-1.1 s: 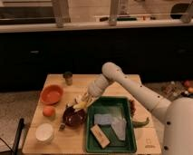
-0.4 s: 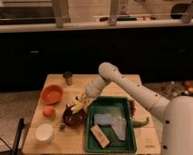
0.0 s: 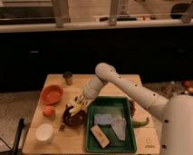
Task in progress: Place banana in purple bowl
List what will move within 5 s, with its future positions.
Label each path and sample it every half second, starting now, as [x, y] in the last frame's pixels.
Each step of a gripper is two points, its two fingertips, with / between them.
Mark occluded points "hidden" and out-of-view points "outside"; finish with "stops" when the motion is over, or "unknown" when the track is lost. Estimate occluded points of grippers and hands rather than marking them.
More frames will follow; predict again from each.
yellow banana: [77, 109] [75, 111] [74, 113] [74, 114] [76, 116] stops
robot's right gripper: [79, 108]/[78, 107] [77, 111]/[76, 110] [79, 115]/[72, 109] [84, 118]/[66, 106] [84, 117]/[66, 105] [85, 117]/[67, 105] stops

